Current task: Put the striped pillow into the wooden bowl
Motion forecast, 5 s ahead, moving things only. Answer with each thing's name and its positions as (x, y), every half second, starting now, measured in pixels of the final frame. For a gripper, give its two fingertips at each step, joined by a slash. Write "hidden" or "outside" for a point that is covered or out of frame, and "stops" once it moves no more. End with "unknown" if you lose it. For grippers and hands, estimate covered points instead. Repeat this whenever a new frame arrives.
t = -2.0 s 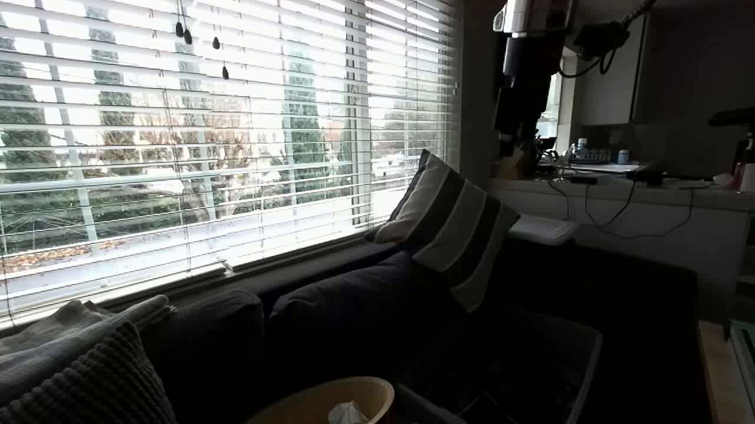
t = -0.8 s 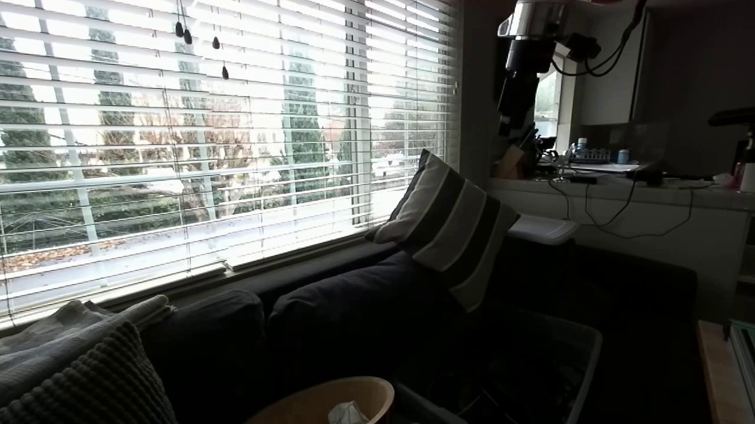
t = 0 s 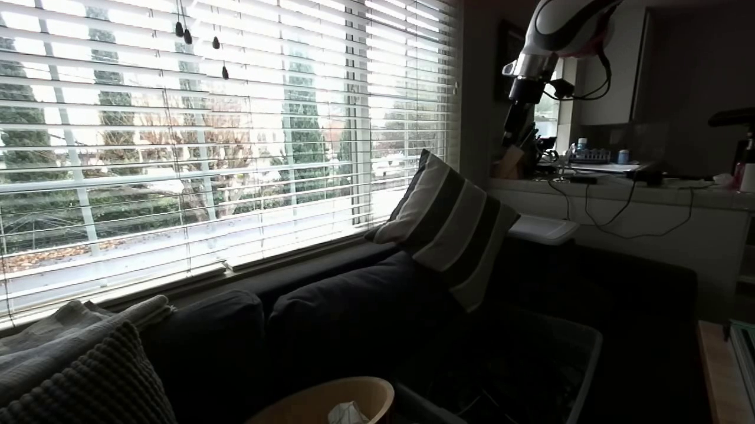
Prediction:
gripper: (512, 144)/(506, 147) (515, 167)/(507, 173) (522, 174)/(513, 180) (522, 174)/(513, 180) (513, 173)/(500, 178) (485, 178)/(467, 181) (473, 185)/(454, 188) (464, 192)/(446, 196) (457, 196)/(448, 197) (452, 198)/(452, 198) (452, 188)/(451, 188)

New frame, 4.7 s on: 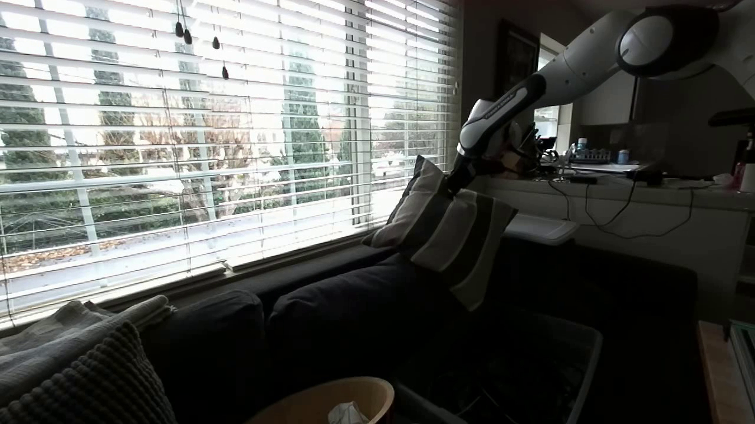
striped pillow: (445, 230) (432, 231) (419, 233) (401, 235) (367, 236) (338, 240) (328, 253) (325, 258) (320, 273) (287, 275) (274, 271)
gripper: (452, 198)/(452, 198) (450, 180)/(450, 180) (443, 170)/(442, 170) (423, 158)/(423, 158) (394, 155)/(393, 155) (357, 156)/(357, 156) (342, 165)/(342, 165) (342, 167)/(341, 167) (335, 181)/(335, 181) (312, 165)/(311, 165) (293, 166)/(292, 167)

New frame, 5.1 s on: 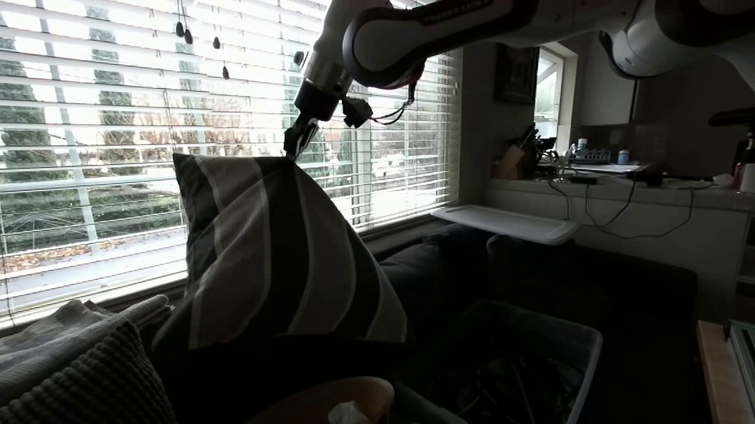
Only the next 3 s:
striped pillow: (272, 271) (257, 299) (245, 324) (253, 327) stops
gripper: (289, 167)/(288, 168) (260, 190)/(259, 190) (270, 175)/(260, 182) (334, 172)/(323, 181) (386, 171)/(375, 181) (421, 170)/(407, 180) (433, 173)/(417, 181)

